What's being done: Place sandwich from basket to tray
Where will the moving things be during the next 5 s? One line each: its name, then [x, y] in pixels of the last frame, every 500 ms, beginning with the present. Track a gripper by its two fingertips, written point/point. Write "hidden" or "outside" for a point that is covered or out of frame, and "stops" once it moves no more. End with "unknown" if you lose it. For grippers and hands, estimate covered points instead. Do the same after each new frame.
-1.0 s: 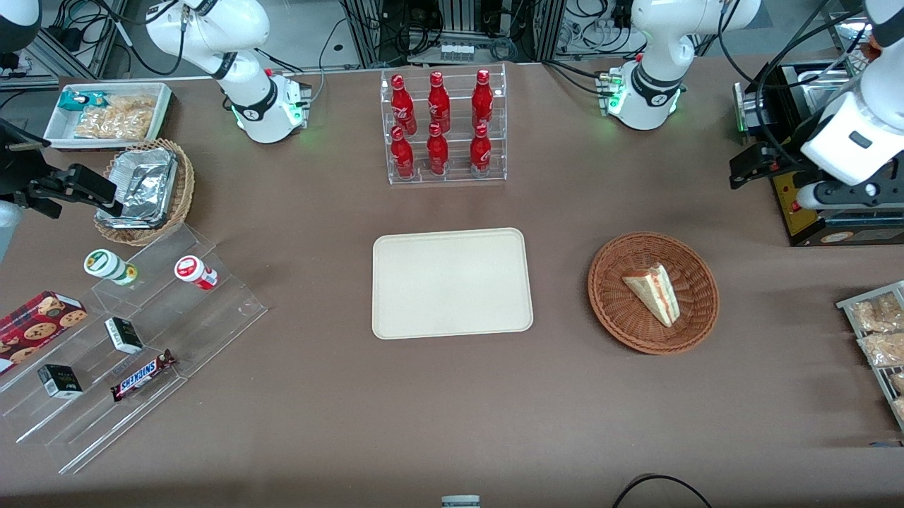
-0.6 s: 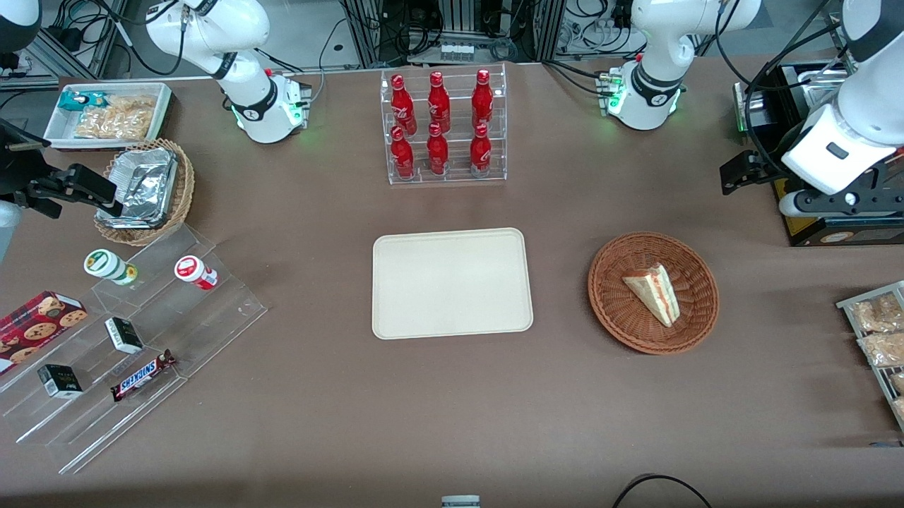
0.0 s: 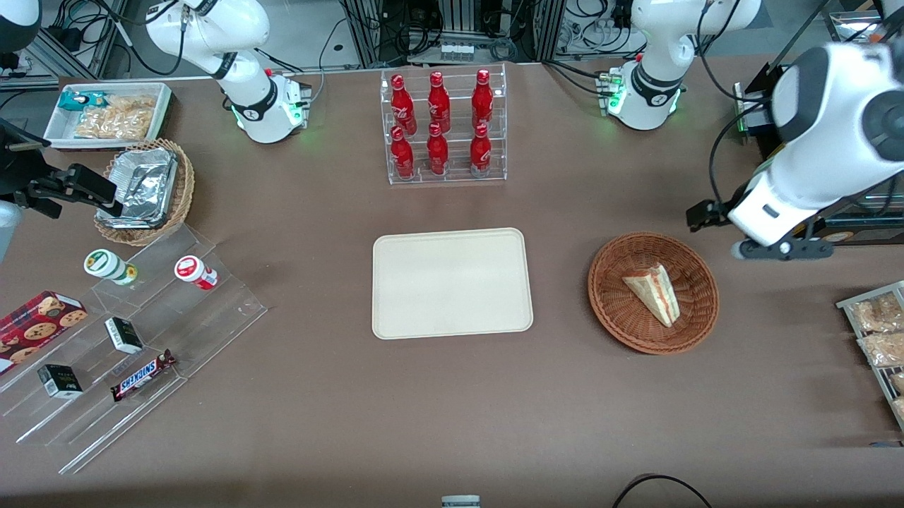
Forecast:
wedge sandwich: [654, 294] [654, 294] [654, 294] [654, 294] [654, 294] [649, 294] [643, 295] [574, 298] [499, 292] [464, 288] [451, 287]
gripper: [693, 228]/[743, 228] [665, 257]/[708, 255] [646, 281]/[680, 263] [644, 288]/[672, 264] [638, 292]/[664, 269] [651, 286]/[660, 278] [643, 281]/[649, 279] [574, 278]/[580, 278] [500, 275]/[506, 274] [456, 271]/[462, 271] [449, 271]/[455, 271]

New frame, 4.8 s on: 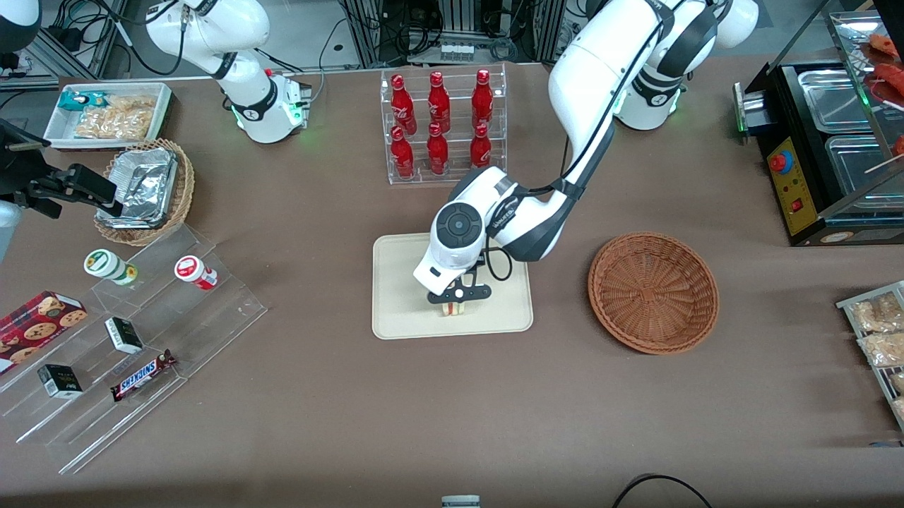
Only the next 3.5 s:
gripper: [450, 271]/[455, 270] [447, 273]/[455, 273] [435, 275]/[462, 272] [453, 274]/[495, 267] [526, 278]/[571, 266] [610, 266]/[656, 255] [688, 227]/[739, 219] [728, 203]/[782, 200]

